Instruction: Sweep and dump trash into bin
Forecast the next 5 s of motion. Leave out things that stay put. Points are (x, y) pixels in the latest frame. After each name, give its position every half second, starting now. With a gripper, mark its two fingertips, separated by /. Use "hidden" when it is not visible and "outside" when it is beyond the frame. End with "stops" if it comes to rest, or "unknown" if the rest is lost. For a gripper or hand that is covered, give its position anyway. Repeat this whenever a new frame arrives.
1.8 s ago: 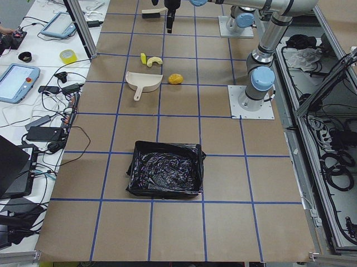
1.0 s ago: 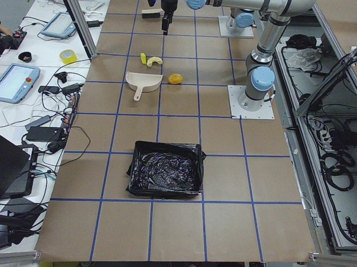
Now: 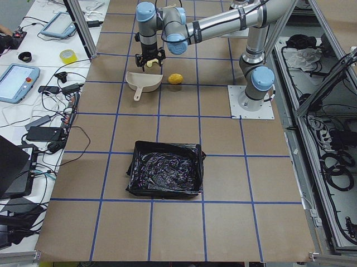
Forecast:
hand brush with black bristles: (155, 12) (155, 12) (155, 12) (155, 12) (155, 12) (155, 12) (155, 19) (155, 26) (156, 34) (157, 41) (156, 47)
robot's left gripper: (143, 72)/(158, 68) (135, 81)/(150, 82) (130, 93)/(144, 94) (131, 96)/(144, 97) (135, 96)/(142, 96) stops
robot's right gripper: outside (166, 4)/outside (167, 9)/(165, 2) (170, 13)/(167, 7) (170, 14)/(169, 10) (169, 11)/(169, 9) (167, 15)/(167, 13) (169, 28)/(170, 26) (173, 38)/(174, 36) (171, 45)/(172, 42) (171, 54)/(171, 52)

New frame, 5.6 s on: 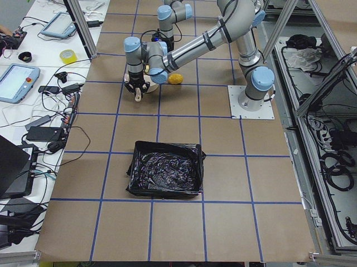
beige dustpan: (142, 83) (142, 83) (142, 83) (142, 83) (146, 88) (151, 94) (156, 97) (163, 95) stops
hand brush with black bristles: (156, 55) hidden hidden hidden hidden hidden (171, 54) (180, 60) (183, 65) (183, 70) (182, 72)
curved croissant piece: (152, 67) (151, 71) (151, 75) (150, 79) (154, 85) (159, 91) (165, 93) (173, 91) stops
robot's left gripper: (137, 97)/(142, 97) (137, 97)/(142, 97) (137, 97)/(142, 97) (136, 96)/(142, 96) (136, 100)/(141, 100) (139, 113)/(144, 114) (153, 110)/(159, 110) (161, 109)/(167, 109) stops
robot's right gripper: (170, 64)/(171, 62) (164, 73)/(166, 71) (166, 79)/(168, 76) (169, 73)/(170, 71) (174, 61)/(175, 58) (178, 57)/(179, 54) (190, 58)/(191, 55) (198, 67)/(199, 64) (199, 77)/(200, 75) stops

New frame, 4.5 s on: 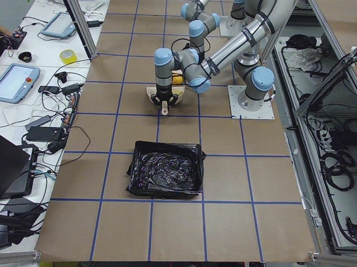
beige dustpan: (165, 96) (166, 95) (166, 95) (166, 95) (165, 96) (165, 96) (164, 98) (164, 103) (163, 108) (163, 119) (165, 139)
hand brush with black bristles: (183, 70) (182, 72) (180, 74) (180, 75) (179, 75) (179, 75) (174, 66) (162, 44) (150, 21) (143, 6) (144, 7)
yellow sponge piece: hidden hidden hidden hidden hidden hidden (156, 98) (156, 105) (156, 113) (155, 124) (155, 143)
orange-yellow potato-like lump: (176, 79) (175, 81) (174, 84) (173, 85) hidden hidden hidden hidden hidden (160, 117) (161, 135)
robot's left gripper: (162, 110)/(168, 110) (162, 109)/(168, 109) (162, 109)/(168, 109) (162, 109)/(168, 109) (161, 110)/(167, 110) (162, 112)/(167, 112) (162, 114)/(168, 114) (161, 114)/(166, 113) (164, 124)/(170, 123) (169, 143)/(176, 142) (172, 164)/(179, 164)
robot's right gripper: (199, 78)/(200, 75) (199, 78)/(200, 75) (196, 82)/(197, 79) (193, 86)/(194, 84) (193, 87)/(194, 84) (195, 86)/(196, 84) (195, 78)/(196, 75) (185, 51)/(185, 48) (166, 25)/(166, 22) (158, 3)/(159, 1) (158, 5)/(158, 3)

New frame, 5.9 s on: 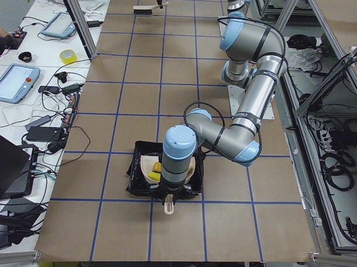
beige dustpan: (167, 173) (164, 177) (160, 181) (156, 185) (155, 184) (158, 179) (157, 163) (150, 133) (142, 104) (138, 83) (139, 81)
yellow sponge piece: (155, 176) hidden hidden (149, 180) (150, 176) (153, 179) (156, 185) stops
curved croissant piece: (184, 168) (180, 168) (177, 166) (174, 163) stops
robot's left gripper: (164, 202)/(173, 202) (156, 202)/(165, 202) (153, 204)/(162, 205) (144, 203)/(154, 205) (142, 191)/(151, 193) (143, 187)/(153, 189) (145, 173)/(154, 175) (143, 140)/(150, 141) (135, 112)/(141, 112) (135, 95)/(140, 95) (134, 94)/(140, 94)
robot's right gripper: (162, 10)/(162, 8) (162, 13)/(163, 11) (162, 12)/(162, 7) outside outside outside outside outside outside outside outside

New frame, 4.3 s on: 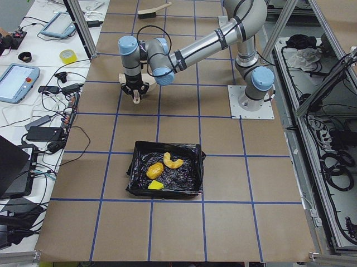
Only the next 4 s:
robot's left gripper: (135, 99)/(141, 99) (135, 94)/(140, 94) (134, 94)/(140, 94) (135, 95)/(140, 95) (133, 90)/(141, 91) (140, 69)/(148, 68) (156, 48)/(163, 43) (168, 36)/(172, 26) (171, 35)/(174, 24)

